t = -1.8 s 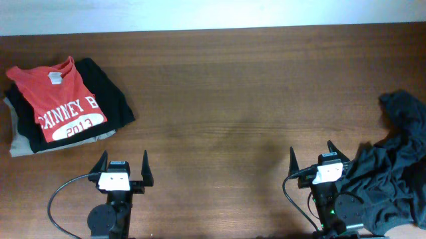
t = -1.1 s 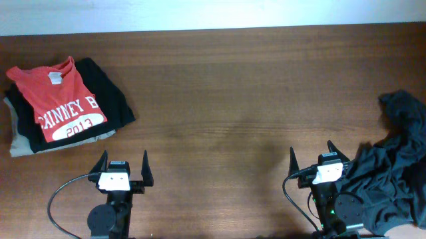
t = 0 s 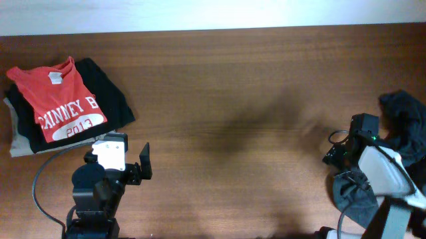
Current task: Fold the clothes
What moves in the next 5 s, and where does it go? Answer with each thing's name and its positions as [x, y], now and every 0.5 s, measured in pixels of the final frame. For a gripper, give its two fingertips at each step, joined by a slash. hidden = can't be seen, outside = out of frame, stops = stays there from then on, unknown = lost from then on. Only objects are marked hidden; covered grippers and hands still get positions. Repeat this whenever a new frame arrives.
dark green t-shirt: [391, 166] [300, 146] [287, 148] [290, 145] [190, 88] [187, 91] [188, 102] [202, 117] [213, 129] [213, 127] [210, 101]
robot's left gripper: [110, 143]/[147, 145] [108, 138]/[146, 141] [178, 135]/[204, 143] [215, 113]/[215, 113] [172, 129]/[201, 133] [182, 151]/[185, 151] [107, 166]/[107, 166] [118, 160]/[118, 160] [119, 154]/[119, 154] stops
robot's right gripper: [334, 162]/[360, 179] [229, 106]/[232, 105] [330, 124]/[365, 137] [330, 125]/[365, 138] [330, 125]/[365, 138] [330, 126]/[365, 138] [256, 105]/[282, 105] [265, 98]/[266, 98] [275, 110]/[298, 108] [248, 113]/[248, 113] [269, 102]/[291, 104]

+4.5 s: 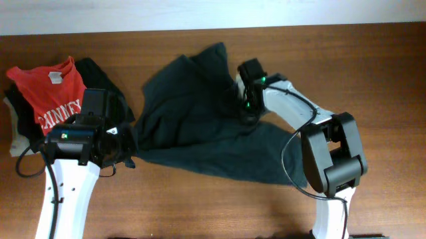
dark green t-shirt: [213, 127] [210, 101] [221, 102] [230, 106] [230, 106] [230, 106] [227, 106] [223, 106] [256, 93] [234, 93] [244, 69]
robot's left gripper: [120, 152]/[120, 152] [121, 152]/[121, 152] [121, 146]/[121, 146] [122, 122]/[122, 122] [129, 125]/[129, 125] [129, 126]/[129, 126] [127, 113]/[127, 113] [127, 115]/[127, 115] [92, 47]/[92, 47] [71, 37]/[71, 37] outside
robot's right gripper: [248, 113]/[248, 113] [269, 102]/[291, 104] [299, 101]/[299, 101] [302, 84]/[331, 85] [276, 126]/[293, 127] [272, 120]/[288, 121] [297, 94]/[298, 94] [298, 99]/[301, 98] [369, 54]/[369, 54] [412, 36]/[413, 36] outside

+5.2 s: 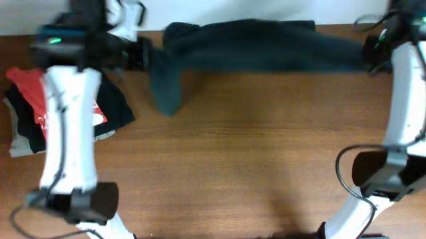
dark green t-shirt: [246, 53] [272, 100] [272, 100] [272, 100] [266, 103] [253, 112] [206, 92] [228, 74] [240, 74] [243, 100] [240, 108]
robot's left gripper: [152, 56]/[152, 56] [190, 152]/[215, 158] [182, 154]/[204, 151] [192, 159]/[209, 150] [168, 163]/[168, 163] [140, 160]/[140, 160] [97, 56]/[97, 56] [116, 28]/[116, 28] [109, 22]/[109, 22] [155, 154]/[155, 154] [136, 144]/[136, 144]
robot's right gripper: [380, 67]/[380, 67] [401, 120]/[401, 120] [399, 119]/[399, 119] [397, 119]/[397, 119] [396, 128]/[396, 128] [388, 144]/[388, 144] outside [405, 39]/[405, 39] [415, 37]/[416, 37] [373, 159]/[373, 159] [371, 136]/[372, 136]

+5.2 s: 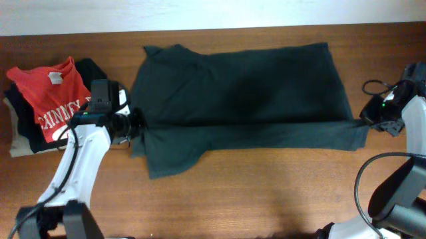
dark green t-shirt: [238, 104] [238, 102] [238, 100] [238, 99] [239, 98] [239, 101] [242, 109] [243, 111] [251, 120] [260, 131] [259, 132]
robot's left gripper: [141, 128]/[141, 128] [147, 110]/[147, 110] [157, 119]/[176, 113] [189, 144]/[199, 146] [159, 100]/[189, 102] [153, 137]/[168, 134] [144, 162]/[167, 158] [144, 161]/[167, 158] [142, 167]/[165, 164] [139, 147]/[164, 143] [156, 168]/[161, 167]
robot's right gripper: [368, 122]/[369, 122] [354, 102]/[355, 103] [340, 130]/[347, 133] [338, 135]/[344, 138] [338, 135]/[344, 138] [341, 142]/[346, 144] [359, 165]/[362, 168] [340, 134]/[360, 148] [365, 171]/[365, 171] [373, 161]/[388, 172] [354, 142]/[370, 150]

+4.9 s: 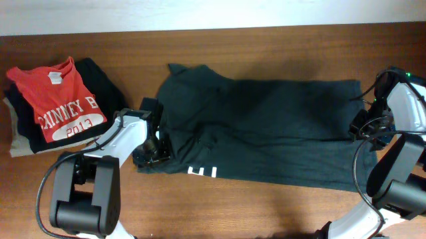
dark green t-shirt: [260, 131] [252, 143] [252, 143] [252, 143] [250, 145] [248, 150] [249, 163] [251, 169] stops
robot's left gripper: [151, 167]/[165, 164] [136, 185]/[160, 180] [157, 84]/[182, 81] [176, 95]/[176, 95] [175, 99]/[175, 99] [169, 102]/[169, 102] [159, 157]/[159, 157] [156, 173]/[167, 171] [140, 165]/[164, 160] [138, 152]/[162, 148] [154, 156]/[154, 156]
robot's right gripper: [354, 141]/[370, 150] [355, 142]/[370, 150] [362, 118]/[380, 128] [360, 105]/[378, 115] [329, 78]/[346, 84] [348, 99]/[349, 99] [362, 132]/[363, 132] [372, 171]/[374, 172] [369, 169]/[372, 170] [363, 166]/[376, 172] [363, 166]/[376, 171]

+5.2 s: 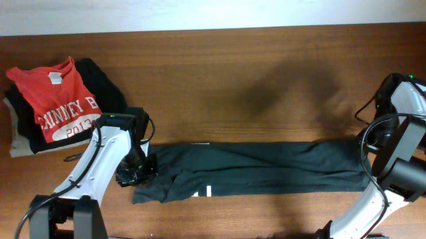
dark green t-shirt: [252, 169] [252, 169] [252, 169] [247, 161] [244, 156] [244, 156] [245, 155] [239, 152] [225, 150] stops
robot's left gripper: [147, 187]/[147, 187] [126, 180]/[143, 176] [152, 173]/[165, 169] [155, 136]/[167, 133] [132, 123]/[148, 117] [131, 125]/[148, 118] [131, 125]/[148, 118] [134, 125]/[151, 118] [134, 125]/[151, 118] [133, 131]/[153, 123] [146, 148]/[170, 145]
robot's right gripper: [363, 165]/[376, 171] [362, 163]/[377, 170] [350, 150]/[367, 157] [349, 150]/[365, 158] [350, 153]/[370, 163] [344, 164]/[370, 180] [349, 176]/[350, 176] [310, 136]/[310, 136] [254, 142]/[255, 142] [252, 149]/[272, 148] [277, 139]/[302, 141]

